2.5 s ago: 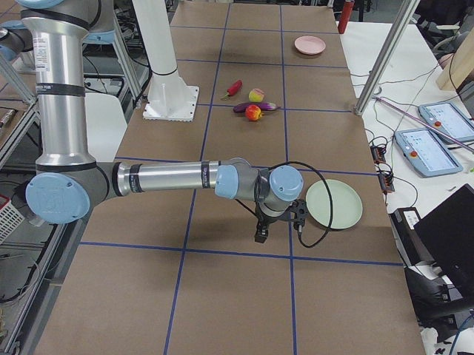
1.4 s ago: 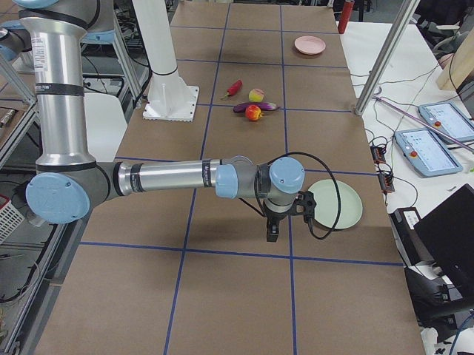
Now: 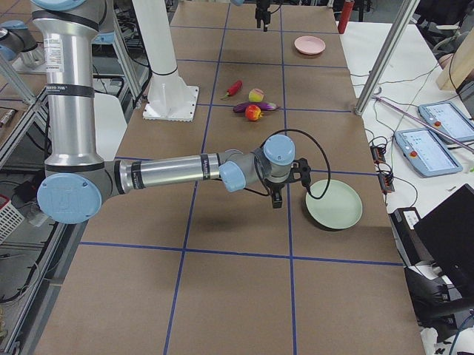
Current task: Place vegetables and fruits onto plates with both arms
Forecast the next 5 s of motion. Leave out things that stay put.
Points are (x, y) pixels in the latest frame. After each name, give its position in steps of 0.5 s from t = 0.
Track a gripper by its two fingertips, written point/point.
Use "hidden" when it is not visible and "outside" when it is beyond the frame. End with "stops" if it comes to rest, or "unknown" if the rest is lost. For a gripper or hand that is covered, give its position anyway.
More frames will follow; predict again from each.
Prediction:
red chili pepper: (233, 89) (233, 89) (233, 89) (233, 89) (235, 87) (238, 83) (242, 79) (249, 74) (259, 68) (268, 62) (276, 54)
robot's left gripper: (258, 30)/(264, 33) (244, 52)/(253, 56) (234, 66)/(245, 71) (232, 77)/(243, 84) (230, 81)/(241, 88) (230, 86)/(238, 90) (236, 82)/(240, 85) (256, 69)/(260, 70) (265, 63)/(269, 65) (265, 63)/(269, 65) (269, 59)/(273, 61)
robot's right gripper: (273, 179)/(275, 202) (276, 147)/(276, 167) (276, 122)/(273, 139) (271, 113)/(267, 129) (269, 109)/(265, 126) (268, 105)/(264, 122) (265, 101)/(260, 117) (256, 103)/(251, 118) (251, 104)/(246, 118) (254, 105)/(249, 119) (256, 107)/(251, 120)

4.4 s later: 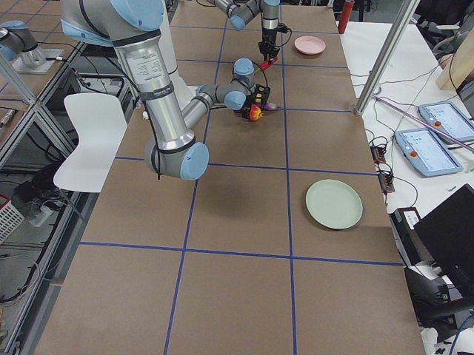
red chili pepper: (267, 64) (275, 55) (283, 47) (294, 38) (302, 37) (308, 41) (314, 44) stops
red pomegranate: (253, 112) (253, 112) (253, 112) (266, 109) (284, 122) (305, 147) (326, 171) (332, 188) (336, 204) (340, 217) (342, 217)
robot's left gripper: (265, 63)/(269, 65) (267, 61)/(271, 63) (281, 47)/(284, 48) (292, 37)/(295, 39) (303, 35)/(306, 38) (313, 35)/(315, 38) (316, 28)/(323, 35) (318, 28)/(327, 34) (308, 48)/(319, 53) (289, 72)/(303, 77) (277, 85)/(286, 92)
robot's right gripper: (253, 104)/(248, 118) (256, 106)/(251, 120) (256, 107)/(251, 118) (265, 102)/(260, 114) (291, 105)/(286, 118) (315, 131)/(310, 145) (329, 164)/(326, 177) (340, 187)/(336, 201) (341, 195)/(338, 211) (344, 179)/(341, 197) (343, 163)/(341, 181)

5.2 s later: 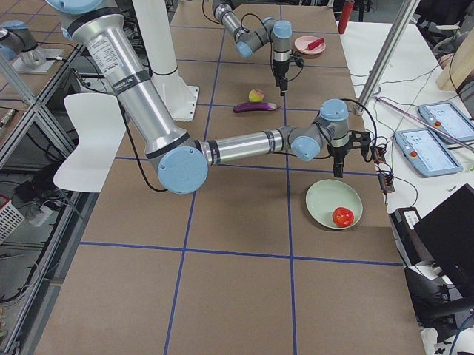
purple eggplant: (255, 107) (255, 107) (254, 107) (251, 107) (252, 102) (262, 81) (271, 60) (281, 43) (290, 40) (300, 36) (306, 33)
robot's left gripper: (277, 87)/(282, 96) (270, 96)/(270, 106) (267, 101)/(267, 110) (263, 107)/(264, 111) (264, 102)/(265, 105) (279, 80)/(281, 82) (281, 58)/(283, 59) (291, 41)/(293, 42) (301, 35)/(303, 36) (309, 32)/(312, 34) (313, 30)/(316, 32)
robot's right gripper: (342, 158)/(340, 176) (341, 154)/(338, 173) (341, 143)/(337, 162) (335, 128)/(329, 145) (320, 120)/(314, 136) (297, 112)/(292, 127) (271, 98)/(266, 113) (262, 89)/(256, 103) (260, 85)/(253, 98) stops

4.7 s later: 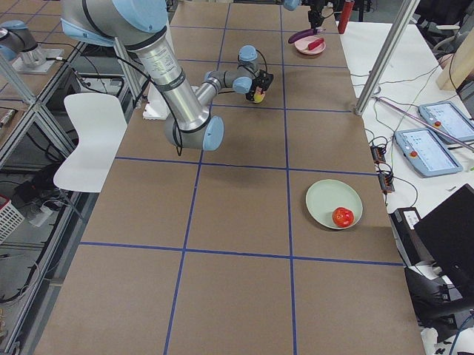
yellow-pink peach: (256, 96) (256, 96) (284, 115) (312, 134) (333, 155) (333, 180) (332, 199) (329, 198) stops
robot's left gripper: (311, 31)/(314, 33) (315, 28)/(317, 30) (316, 27)/(318, 30) (314, 27)/(317, 31) (316, 19)/(322, 28) (322, 14)/(330, 22) (320, 11)/(329, 18) (295, 4)/(301, 9) (276, 0)/(279, 6) outside/(262, 4) outside/(259, 0)
robot's right gripper: (260, 88)/(253, 100) (259, 88)/(253, 99) (284, 86)/(276, 98) (319, 109)/(311, 123) (336, 148)/(330, 162) (337, 175)/(332, 189) (334, 186)/(328, 202) (327, 168)/(322, 186) (300, 152)/(295, 171) (280, 162)/(277, 184) (263, 183)/(263, 207)

